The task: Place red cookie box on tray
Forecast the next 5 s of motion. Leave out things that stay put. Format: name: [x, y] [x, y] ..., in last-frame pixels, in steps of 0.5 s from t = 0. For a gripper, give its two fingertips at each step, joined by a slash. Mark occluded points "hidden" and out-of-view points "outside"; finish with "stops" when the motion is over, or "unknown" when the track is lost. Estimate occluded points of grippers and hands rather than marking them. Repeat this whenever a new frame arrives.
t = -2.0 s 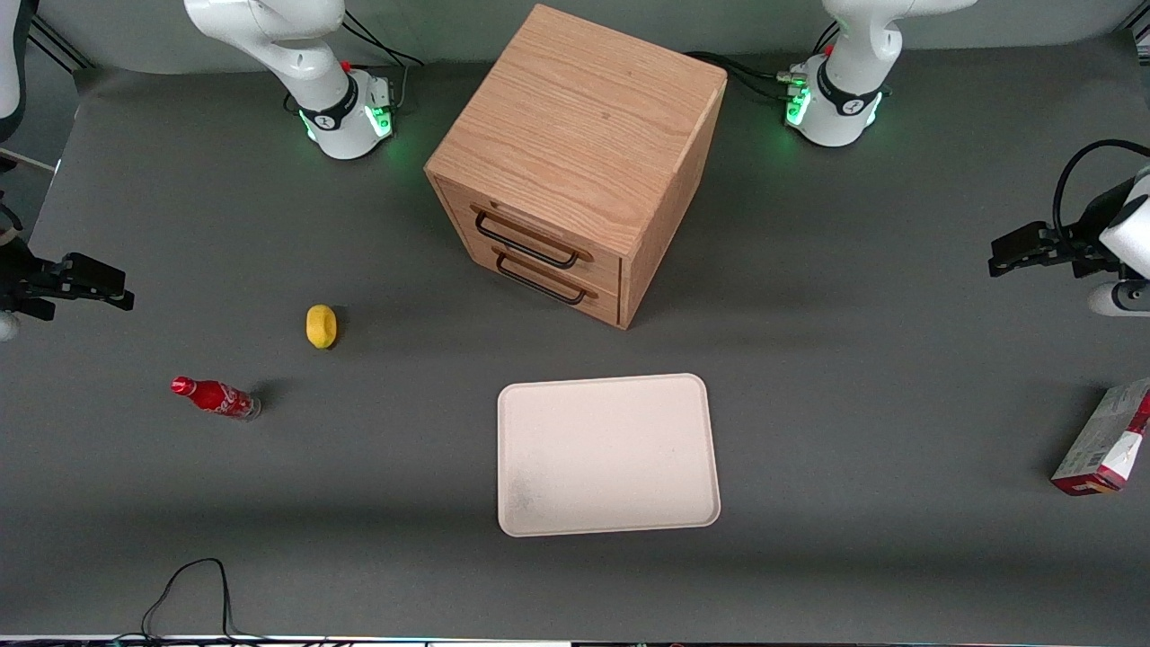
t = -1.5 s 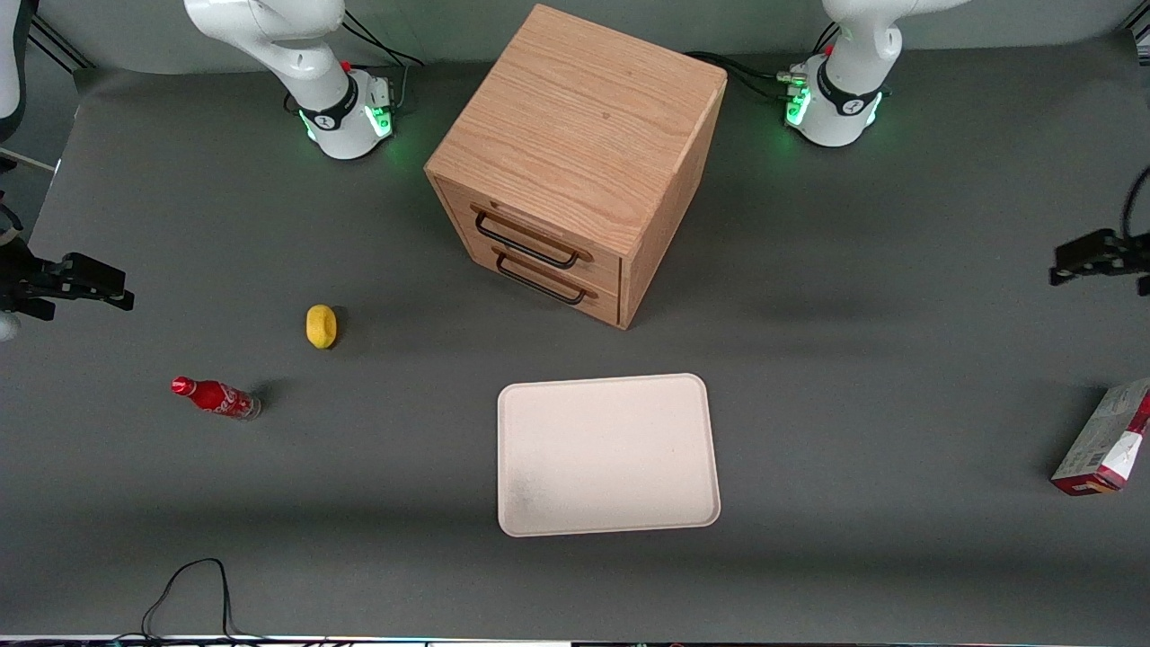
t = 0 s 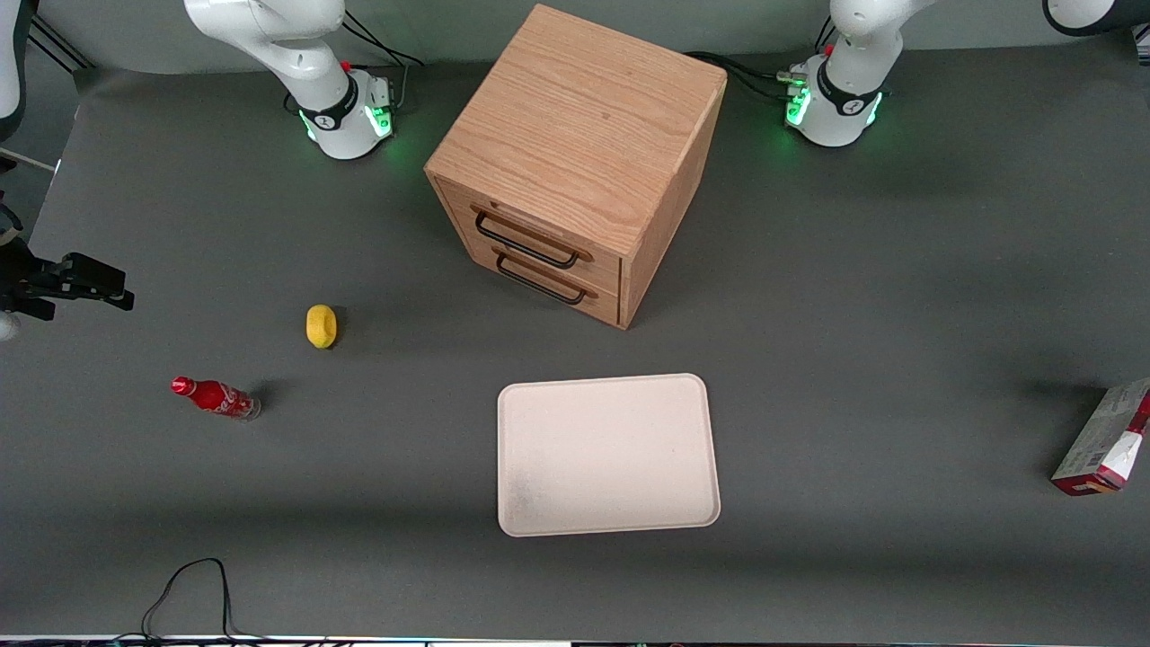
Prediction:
red and white cookie box: [1107, 437] [1107, 437] [1107, 437] [1102, 436] [1112, 434] [1145, 440] hidden hidden [1100, 356] [903, 363] [762, 380]
gripper: outside [1127, 395]/outside [1090, 408]/[1146, 441] [1112, 421]/[1127, 429] [1124, 424]/[1126, 425] outside outside outside [1117, 349]/[1119, 349] [899, 353]/[901, 353] [742, 372]/[744, 371]

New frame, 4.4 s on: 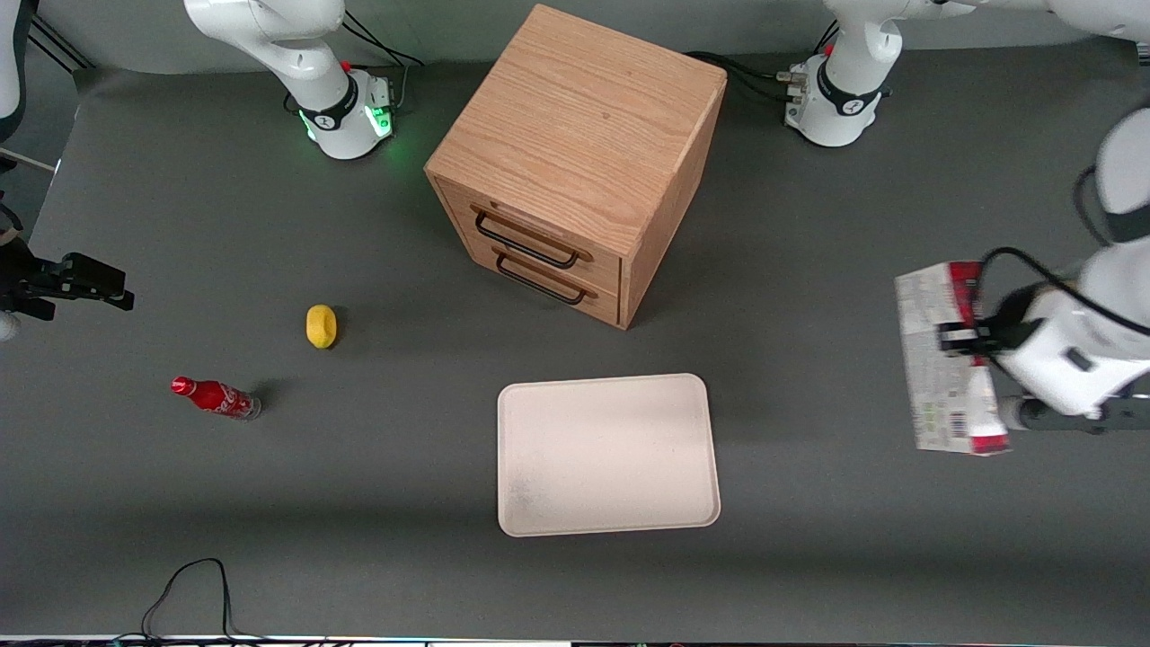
red and white cookie box: [952, 358] [779, 374] [743, 393] [717, 412] [695, 428] stops
gripper: [950, 349]/[953, 349] [772, 366]/[774, 366] [711, 378]/[714, 377] [691, 416]/[692, 415] [693, 421]/[695, 421] [690, 428]/[692, 428] [680, 430]/[698, 429] [690, 404]/[749, 397] [865, 308]/[944, 305] [1005, 283]/[1088, 282] [999, 299]/[1079, 298]

